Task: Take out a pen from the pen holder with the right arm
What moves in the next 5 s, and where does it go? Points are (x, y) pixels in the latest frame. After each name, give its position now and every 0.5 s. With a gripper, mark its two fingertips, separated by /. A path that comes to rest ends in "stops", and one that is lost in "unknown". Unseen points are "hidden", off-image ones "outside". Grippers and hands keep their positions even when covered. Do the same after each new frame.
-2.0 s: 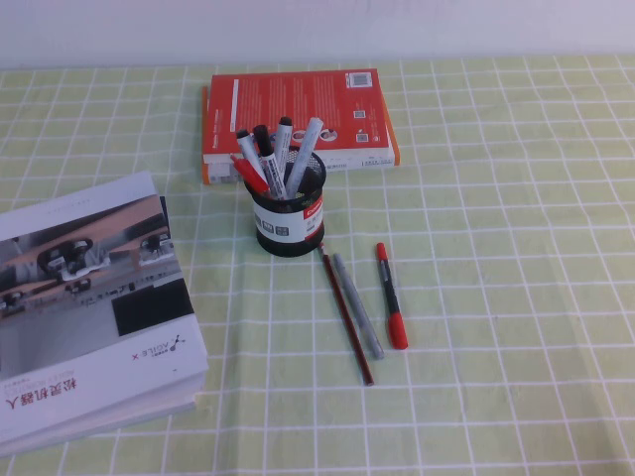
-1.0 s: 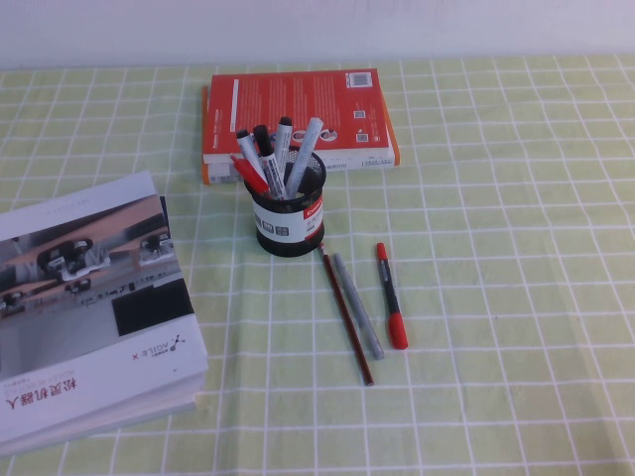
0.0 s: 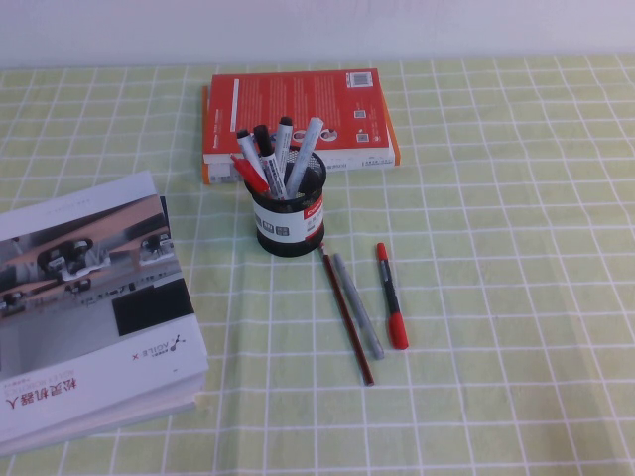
black robot gripper: outside outside outside (477, 267)/(477, 250) (325, 249)/(323, 234) (257, 245)/(261, 231) (224, 224)/(242, 205) (216, 210)/(254, 181) (220, 205)/(260, 174) (233, 193)/(257, 174) (244, 183)/(254, 173)

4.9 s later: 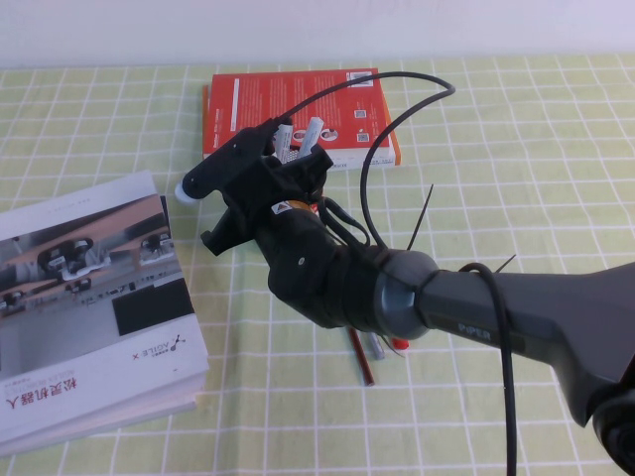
red retractable pen: hidden hidden hidden hidden (320, 48) (368, 119) (385, 117) (371, 97) (391, 226) (486, 285) (446, 295)
black robot gripper: (244, 183)/(254, 174) (244, 181)/(254, 172) (241, 155)/(252, 145) (273, 85)/(285, 77) (305, 16)/(319, 9) (341, 62)/(357, 53) (359, 64)/(375, 56) (366, 53)/(367, 33) (374, 178)/(379, 162) (455, 227)/(469, 220) (433, 243)/(446, 240)

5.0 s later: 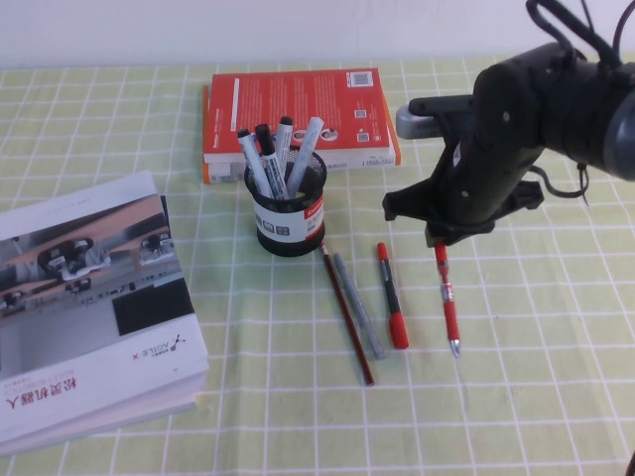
red retractable pen: (446, 295) (425, 301) (433, 301) (441, 300) stops
black robot gripper: (433, 243)/(446, 240) (412, 254)/(427, 252) (447, 242)/(463, 239) (483, 230)/(499, 227) (606, 298)/(609, 288) (633, 334)/(633, 321) outside outside outside outside outside

